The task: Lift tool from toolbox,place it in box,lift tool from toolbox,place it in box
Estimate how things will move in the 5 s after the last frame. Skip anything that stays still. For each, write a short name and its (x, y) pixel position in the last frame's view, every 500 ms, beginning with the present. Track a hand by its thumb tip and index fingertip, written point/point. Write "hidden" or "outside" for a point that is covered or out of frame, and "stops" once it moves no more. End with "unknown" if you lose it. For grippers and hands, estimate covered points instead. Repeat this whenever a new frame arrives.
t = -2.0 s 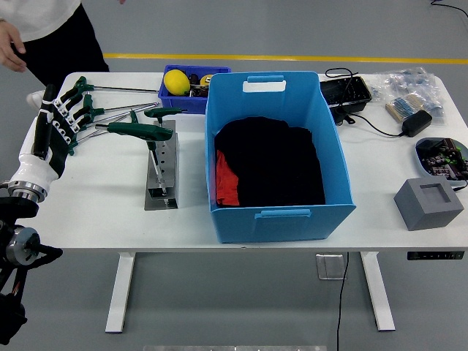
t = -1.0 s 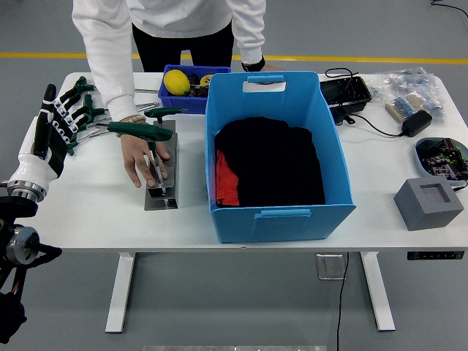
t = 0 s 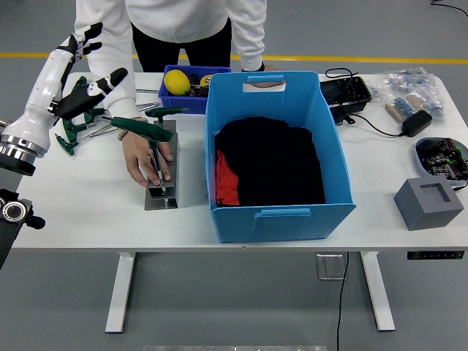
white and black robot hand: (125, 71)/(101, 26) (170, 138)/(160, 66) (163, 154)/(158, 93) (166, 159)/(156, 115) (163, 160)/(148, 122) (158, 158)/(142, 124) (155, 157)/(139, 127) (161, 160)/(143, 130) (166, 159)/(147, 132) (168, 160)/(149, 131) (171, 157)/(150, 129)

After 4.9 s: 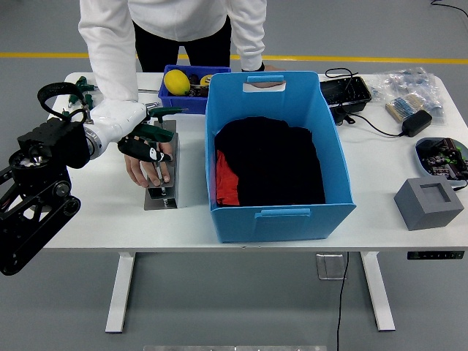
large green T-handle hex key: (150, 146) (151, 143) (152, 137) (155, 133) (158, 128) (161, 118) (166, 101) (181, 74) (253, 71) (320, 145) (323, 128)
white and black robot hand: (170, 158)/(150, 130) (174, 152)/(152, 125) (179, 142)/(154, 119) (175, 129)/(156, 114) (173, 125)/(157, 110) (175, 115)/(161, 97) (178, 97)/(164, 76) (195, 72)/(181, 43) (265, 67)/(253, 32) (334, 145)/(331, 112) (340, 126)/(335, 93)
human hand (bead bracelet) on the left: (171, 159)/(159, 184) (172, 159)/(158, 183) (169, 160)/(156, 182) (168, 160)/(158, 180) (168, 140)/(153, 162) (174, 128)/(153, 153) (180, 125)/(154, 151) (156, 116)/(151, 132) (186, 97)/(181, 114) (205, 117)/(190, 133) (201, 134)/(181, 143)

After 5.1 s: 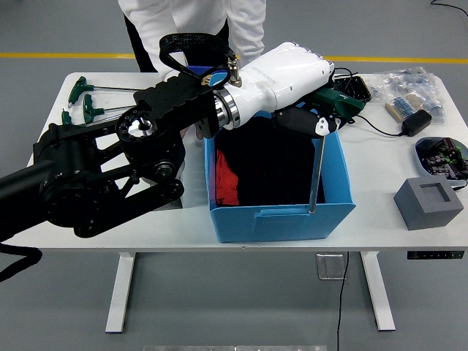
large green T-handle hex key: (324, 125) (320, 96) (324, 123) (323, 146) (305, 155) (247, 179) (249, 175) stops
grey metal tool holder: (167, 167) (167, 167) (167, 167) (167, 167) (167, 167) (167, 167) (167, 167) (157, 170) stops
white and black robot hand: (341, 122)/(336, 89) (333, 92)/(329, 60) (341, 120)/(339, 88) (339, 142)/(341, 114) (329, 139)/(333, 115) (316, 113)/(308, 97) (299, 88)/(290, 70) (239, 94)/(228, 75) (197, 125)/(189, 105) (190, 136)/(181, 118) (184, 143)/(177, 123)
human hand (bead bracelet) on the left: (200, 137)/(179, 145) (197, 142)/(176, 148) (200, 140)/(178, 149) (199, 142)/(178, 149) (197, 143)/(177, 149) (198, 142)/(177, 149) (199, 142)/(177, 148) (197, 148)/(173, 153) (195, 148)/(172, 154) (192, 146)/(172, 152) (191, 145)/(173, 151)
human hand (black watch) on the right: (250, 85)/(269, 88) (250, 85)/(269, 88) (265, 62)/(276, 73) (263, 74)/(273, 82) (262, 78)/(271, 88) (262, 78)/(267, 89) (265, 77)/(259, 90) (265, 78)/(257, 91) (264, 72)/(275, 75) (270, 79)/(283, 82) (263, 87)/(282, 91)

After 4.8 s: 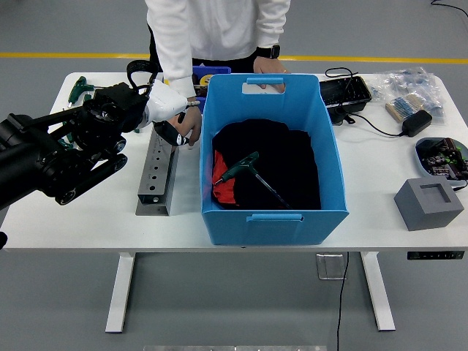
small green T-handle hex key: (155, 123) (155, 123) (155, 126) (156, 129) (156, 130) (155, 134) (155, 136) (156, 136) (157, 136) (162, 132) (167, 122)
grey metal tool holder: (157, 170) (157, 170) (157, 170) (157, 171) (157, 172) (157, 174) (157, 178) (156, 180) (156, 182) (161, 181) (167, 178)
white and black robot hand: (188, 141)/(180, 122) (178, 145)/(172, 125) (168, 149)/(161, 128) (171, 152)/(162, 131) (172, 153)/(162, 132) (171, 156)/(161, 135) (171, 158)/(161, 137) (171, 157)/(162, 137) (171, 156)/(163, 136) (173, 152)/(167, 131) (181, 143)/(173, 122)
human hand (bead bracelet) on the left: (191, 145)/(173, 151) (191, 146)/(173, 151) (191, 146)/(172, 152) (191, 147)/(172, 152) (191, 147)/(173, 151) (192, 148)/(173, 155) (193, 142)/(174, 153) (178, 100)/(162, 110) (140, 50)/(128, 58) (126, 46)/(116, 51) (121, 27)/(117, 29)
human hand (black watch) on the right: (263, 87)/(282, 91) (263, 87)/(282, 91) (263, 87)/(282, 91) (263, 87)/(282, 91) (263, 87)/(282, 91) (263, 87)/(282, 91) (263, 87)/(282, 91) (263, 85)/(282, 91) (271, 69)/(284, 75) (274, 61)/(279, 68) (263, 50)/(269, 53)

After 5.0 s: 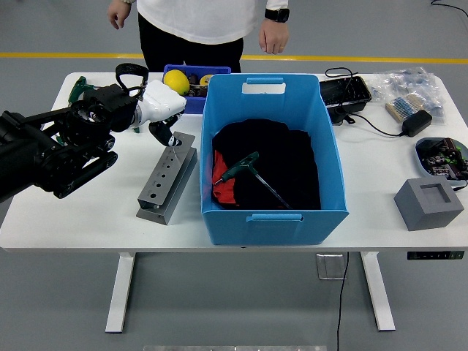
small green T-handle hex key: (167, 122) (175, 117) (180, 98) (193, 77) (228, 80) (249, 126) (250, 184) (247, 210) stops
white and black robot hand: (181, 143)/(173, 122) (188, 136)/(181, 116) (195, 117)/(186, 95) (209, 95)/(197, 73) (244, 97)/(231, 73) (257, 141)/(254, 120) (260, 155)/(265, 130) (251, 146)/(251, 123) (222, 159)/(220, 146) (193, 168)/(196, 158) (173, 148)/(174, 134)
human hand (bead bracelet) on the left: (121, 27)/(117, 29) (89, 18)/(86, 20) (73, 14)/(69, 18) (64, 12)/(58, 16) outside outside outside outside outside outside outside
human hand (black watch) on the right: (263, 50)/(269, 53) (214, 11)/(221, 15) (180, 68)/(187, 72) (152, 108)/(161, 119) (145, 116)/(152, 137) (117, 101)/(123, 112) (48, 60)/(54, 70) outside outside outside outside

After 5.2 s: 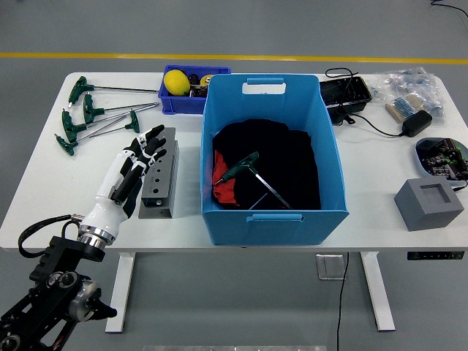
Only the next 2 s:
white and black robot hand: (164, 140)/(163, 127) (137, 123)/(139, 113) (118, 116)/(124, 112) (114, 120)/(122, 115) (116, 121)/(123, 117)

